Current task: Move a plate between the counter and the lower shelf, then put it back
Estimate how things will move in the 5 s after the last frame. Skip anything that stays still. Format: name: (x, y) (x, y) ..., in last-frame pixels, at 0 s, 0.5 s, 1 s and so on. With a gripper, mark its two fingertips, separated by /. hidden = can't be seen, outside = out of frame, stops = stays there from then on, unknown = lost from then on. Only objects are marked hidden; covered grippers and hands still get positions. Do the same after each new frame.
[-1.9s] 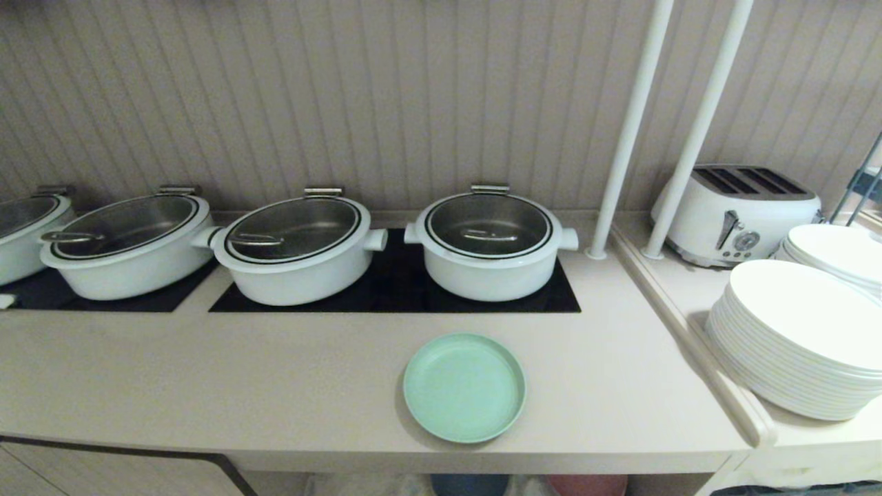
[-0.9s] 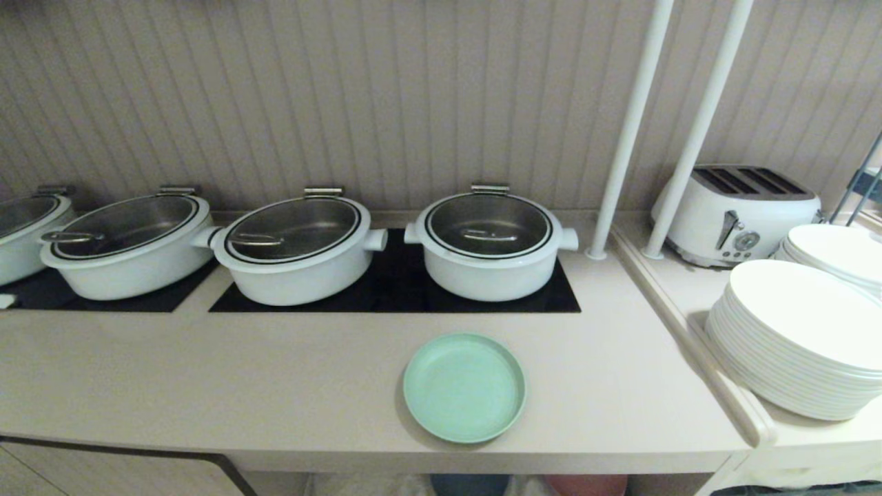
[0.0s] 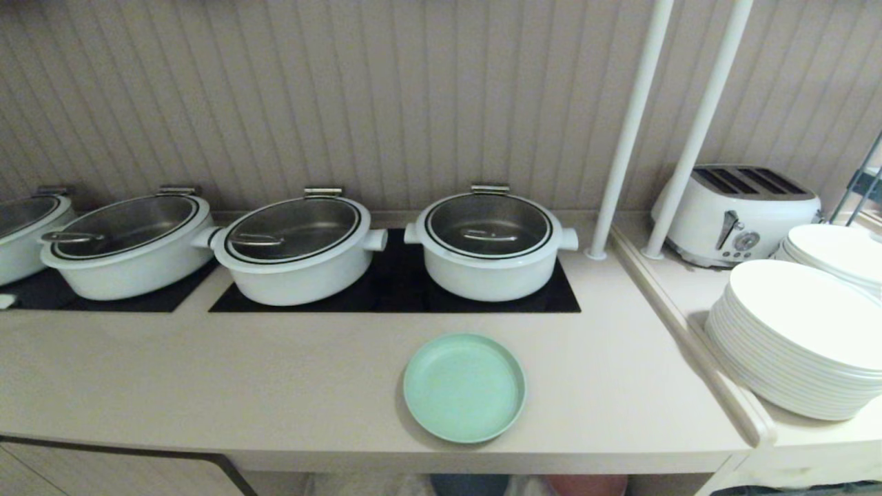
robot's right gripper: outside outside (752, 280)/(755, 279) (618, 326)/(620, 325) (547, 362)/(550, 362) (536, 394)/(539, 393) (528, 396)/(531, 396) (531, 390)/(533, 390) (526, 386)/(529, 386) (522, 382)/(540, 382) (508, 381)/(555, 381)

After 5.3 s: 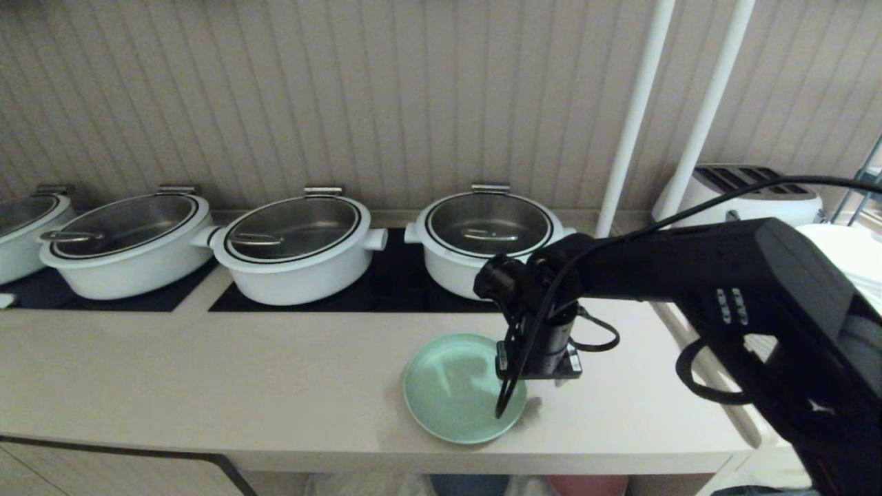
mint green plate: (464, 387) (464, 387) (464, 387) (464, 387) (464, 387) (464, 387) (462, 387) (460, 386) (471, 379) (483, 371) (493, 364)
robot's right gripper: (504, 384)/(558, 382) (494, 381)/(552, 378) (491, 385)/(550, 383) (486, 384)/(545, 383) (484, 385)/(543, 384) (487, 385)/(542, 384) (509, 386)/(522, 385) (514, 385)/(521, 385) (521, 380)/(527, 380) (540, 360)/(544, 360) (552, 354)/(556, 354)

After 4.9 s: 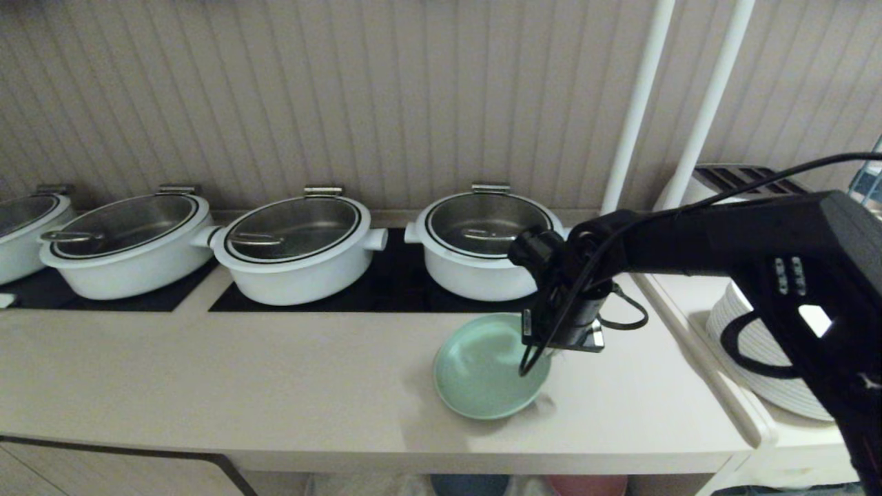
mint green plate: (492, 365) (497, 362) (511, 352) (532, 345) (564, 356) (602, 377) (650, 416) (687, 452) (711, 490) (721, 495) (722, 495)
robot's right gripper: (548, 352)/(552, 353) (557, 356)/(560, 357) (564, 346)/(568, 347) (593, 343)/(597, 344) (632, 359)/(636, 360) (680, 382)/(685, 384) (740, 432)/(746, 435) (786, 480)/(793, 483) outside outside outside

